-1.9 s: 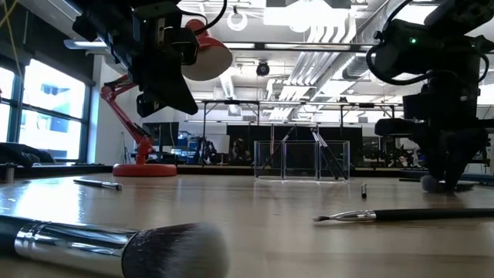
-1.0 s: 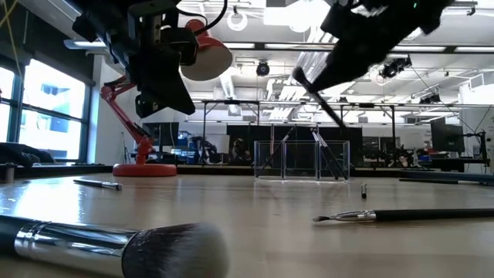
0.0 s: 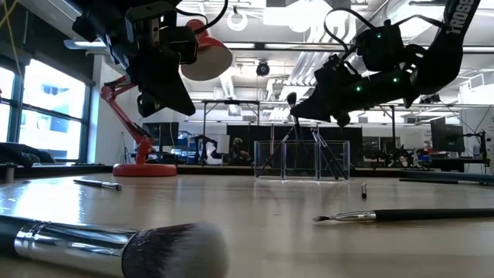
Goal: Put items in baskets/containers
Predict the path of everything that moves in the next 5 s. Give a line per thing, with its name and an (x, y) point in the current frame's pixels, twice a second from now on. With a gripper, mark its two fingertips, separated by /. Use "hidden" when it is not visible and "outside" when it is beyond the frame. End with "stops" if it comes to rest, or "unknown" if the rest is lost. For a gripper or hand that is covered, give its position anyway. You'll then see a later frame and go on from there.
fluffy angled makeup brush: (297, 124) (297, 149) (296, 154) stops
thin eyeshadow brush: (98, 184) (98, 184) (98, 184) (98, 184) (98, 184) (98, 184) (98, 184) (109, 183) (117, 183) (121, 184) (122, 181)
robot's left gripper: (193, 112)/(193, 112) (193, 112)/(193, 112) (192, 112)/(192, 112) (126, 131)/(126, 131) (85, 163)/(78, 164) (93, 169)/(74, 171) (75, 186)/(70, 187) (75, 187)/(74, 187) (87, 186)/(87, 186) (90, 186)/(90, 186) (99, 185)/(93, 186)
robot's right gripper: (291, 111)/(293, 113) (293, 89)/(295, 92) (295, 60)/(296, 60) (292, 107)/(292, 107) (262, 112)/(262, 113) (253, 104)/(253, 104) (234, 92)/(234, 92) (194, 134)/(196, 135) (174, 174)/(182, 173) (182, 189)/(184, 189) (183, 185)/(183, 185)

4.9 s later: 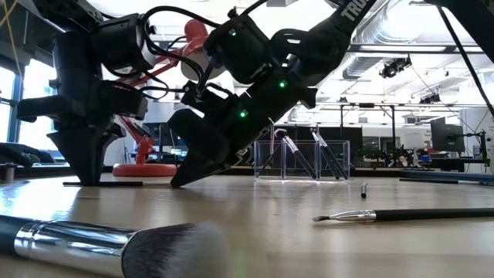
thin eyeshadow brush: (121, 184) (123, 172) (122, 167) (137, 153) (215, 88) (261, 49) hidden hidden hidden hidden (290, 80)
robot's left gripper: (97, 185)/(93, 186) (103, 184)/(95, 185) (113, 182)/(106, 183) (108, 185)/(107, 185) (160, 152)/(160, 152) (238, 42)/(238, 42) (266, 19)/(266, 18) (286, 14)/(286, 13) (288, 20)/(291, 13) (268, 47)/(275, 35) (216, 64)/(222, 58)
robot's right gripper: (184, 190)/(184, 190) (181, 165)/(181, 165) (175, 160)/(175, 160) (180, 140)/(181, 140) (288, 109)/(288, 110) (297, 25)/(297, 28) outside/(272, 12) outside/(269, 5) outside (270, 21)/(270, 22) (281, 71)/(281, 71)

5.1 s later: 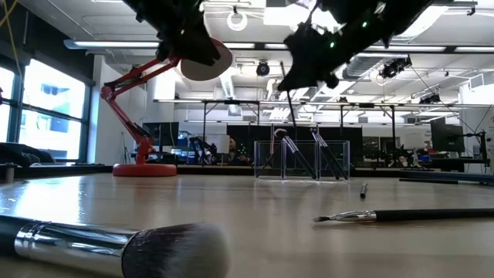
thin eyeshadow brush: (289, 96) (290, 132) (294, 148) stops
thick foundation brush: (100, 247) (100, 247) (100, 247) (100, 247) (100, 247) (100, 247) (105, 236) (112, 219) (118, 199) (166, 186) (238, 152)
robot's left gripper: (214, 63)/(220, 58) (205, 76)/(209, 71) (206, 74)/(209, 68) (210, 62)/(212, 55) (181, 42)/(173, 29) (88, 116)/(38, 103) (15, 267)/outside outside (62, 236)/(59, 238) (123, 213)/(122, 214) (227, 171)/(228, 171)
robot's right gripper: (279, 88)/(279, 88) (280, 122)/(283, 122) (285, 82)/(288, 85) (305, 69)/(305, 70) (312, 75)/(312, 76) (318, 80)/(318, 81) (317, 80)/(318, 81) (318, 79)/(318, 80) (347, 123)/(347, 123) (354, 119)/(354, 120) (355, 120)/(355, 121)

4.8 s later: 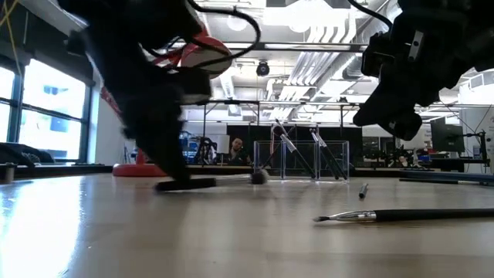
thick foundation brush: (211, 182) (268, 117) (284, 47) (297, 9) (303, 8) (308, 7) (314, 8) (318, 10) (323, 12) stops
robot's left gripper: (183, 195)/(184, 195) (255, 145)/(257, 144) (282, 59)/(284, 56) (301, 14)/(303, 11) (299, 16)/(301, 12) (298, 14)/(300, 10) (322, 12)/(324, 8) (325, 16)/(331, 0) (321, 28)/(331, 5) (329, 26)/(340, 4) (331, 22)/(334, 15)
robot's right gripper: (355, 119)/(355, 120) (350, 121)/(350, 122) (317, 37)/(317, 46) outside/(303, 12) outside/(306, 11) outside outside/(310, 1) outside outside stops

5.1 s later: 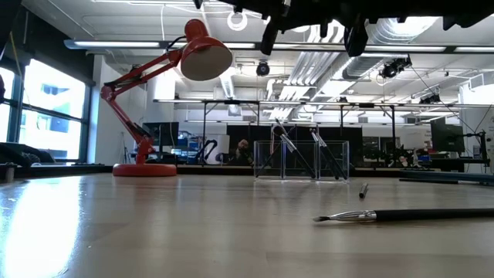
thick foundation brush: (324, 14) (310, 32) (280, 66) (276, 110) (276, 126) (276, 143) (276, 150) stops
robot's left gripper: (331, 21)/(334, 17) (314, 45)/(316, 41) (286, 75)/(288, 72) (281, 115)/(283, 114) (277, 125)/(284, 119) (275, 80)/(281, 76) (270, 87)/(271, 87) (166, 155)/(166, 155) (143, 87)/(143, 87) (115, 71)/(115, 71) (98, 64)/(98, 64)
robot's right gripper: outside/(310, 1) (323, 11)/(322, 19) (343, 38)/(343, 44) (342, 56)/(345, 59) (342, 60)/(346, 64) (338, 57)/(341, 61) (337, 57)/(339, 61) (346, 68)/(346, 73) (344, 113)/(344, 113) (354, 125)/(354, 125) (365, 162)/(378, 162)

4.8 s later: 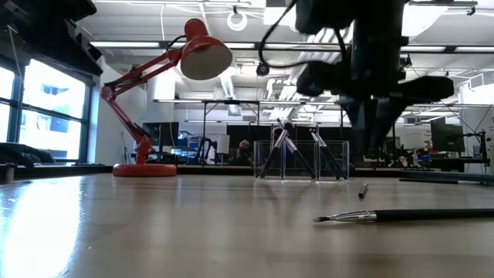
slim black makeup brush: (364, 190) (364, 190) (364, 190) (364, 190) (364, 190) (365, 190) (381, 191) (384, 191) (384, 191) (362, 175) (337, 150)
robot's left gripper: (101, 73)/(101, 73) (96, 50)/(96, 50) (96, 51)/(95, 51) (95, 51)/(95, 51) (95, 51)/(95, 51) (95, 51)/(95, 51) (95, 51)/(95, 51) (95, 51)/(95, 51) (114, 9)/(114, 9) (166, 91)/(166, 91) (225, 101)/(225, 100)
robot's right gripper: (367, 153)/(373, 153) (360, 162)/(376, 162) (358, 189)/(375, 190) (361, 196)/(377, 197) (361, 197)/(377, 198) (365, 198)/(376, 198) (371, 199)/(371, 199) (371, 199)/(371, 199) (370, 198)/(370, 198) (348, 173)/(348, 173) (321, 142)/(322, 142)

